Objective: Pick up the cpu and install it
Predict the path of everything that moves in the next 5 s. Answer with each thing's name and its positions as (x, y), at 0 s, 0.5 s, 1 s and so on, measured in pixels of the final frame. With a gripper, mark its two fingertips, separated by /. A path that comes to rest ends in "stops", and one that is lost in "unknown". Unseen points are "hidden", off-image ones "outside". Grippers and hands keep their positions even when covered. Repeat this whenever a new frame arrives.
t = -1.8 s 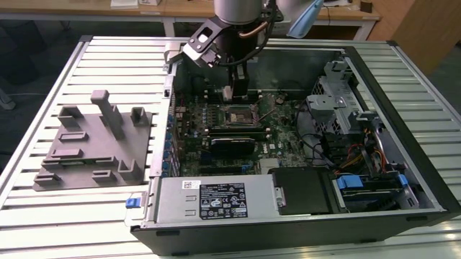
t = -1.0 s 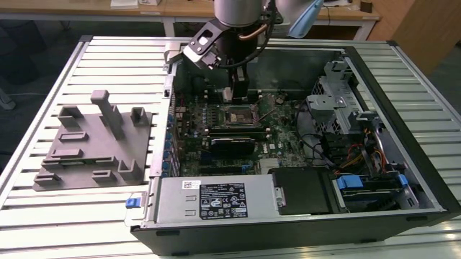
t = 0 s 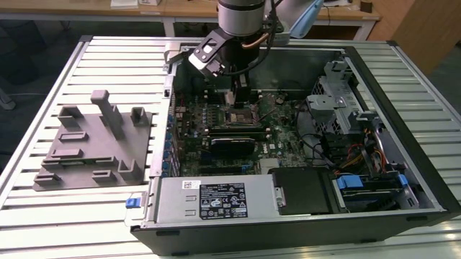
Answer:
silver CPU chip: (236, 97) (237, 98) (239, 100) (239, 102) (239, 104) (240, 105) (240, 107) (240, 109) (240, 111) stops
gripper: (238, 111)/(235, 97) (240, 112)/(237, 99) (241, 113)/(238, 99) (241, 114)/(238, 101) (240, 116)/(238, 103) (240, 118)/(238, 104) (241, 119)/(239, 105) (241, 121)/(239, 107) (241, 123)/(239, 110) stops

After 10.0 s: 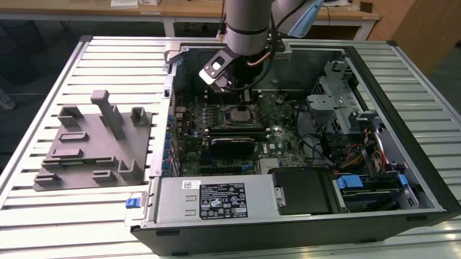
gripper: (241, 114)/(241, 112) (241, 111)/(241, 111) (241, 110)/(241, 110) (241, 110)/(241, 109) (242, 108)/(241, 108) (242, 107)/(242, 107) (242, 107)/(242, 107) (242, 106)/(242, 106) (242, 102)/(242, 102) stops

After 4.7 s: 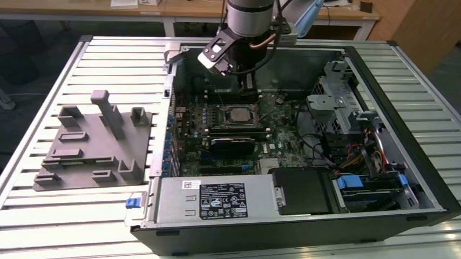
gripper: (243, 103)/(243, 103) (243, 100)/(243, 100) (247, 98)/(247, 98) (250, 98)/(250, 98) (251, 98)/(251, 98) (253, 99)/(253, 98) (257, 99)/(257, 98) (260, 99)/(260, 98) (263, 99)/(263, 99) (265, 100)/(265, 100) (268, 100)/(268, 100)

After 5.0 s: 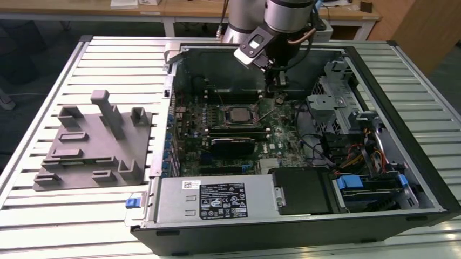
gripper: (268, 100)/(268, 100) (269, 100)/(269, 100) (270, 99)/(270, 99) (272, 99)/(272, 99) (275, 100)/(275, 99) (276, 100)/(276, 100) (278, 101)/(278, 100) (279, 102)/(279, 101) (278, 104)/(278, 104) stops

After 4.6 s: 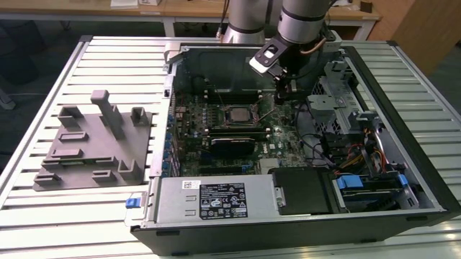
gripper: (277, 105)/(277, 105) (276, 105)/(276, 105) (274, 105)/(274, 105) (273, 105)/(273, 105) (272, 105)/(272, 105) (271, 105)/(271, 105) (270, 105)/(270, 105) (269, 105)/(269, 105) stops

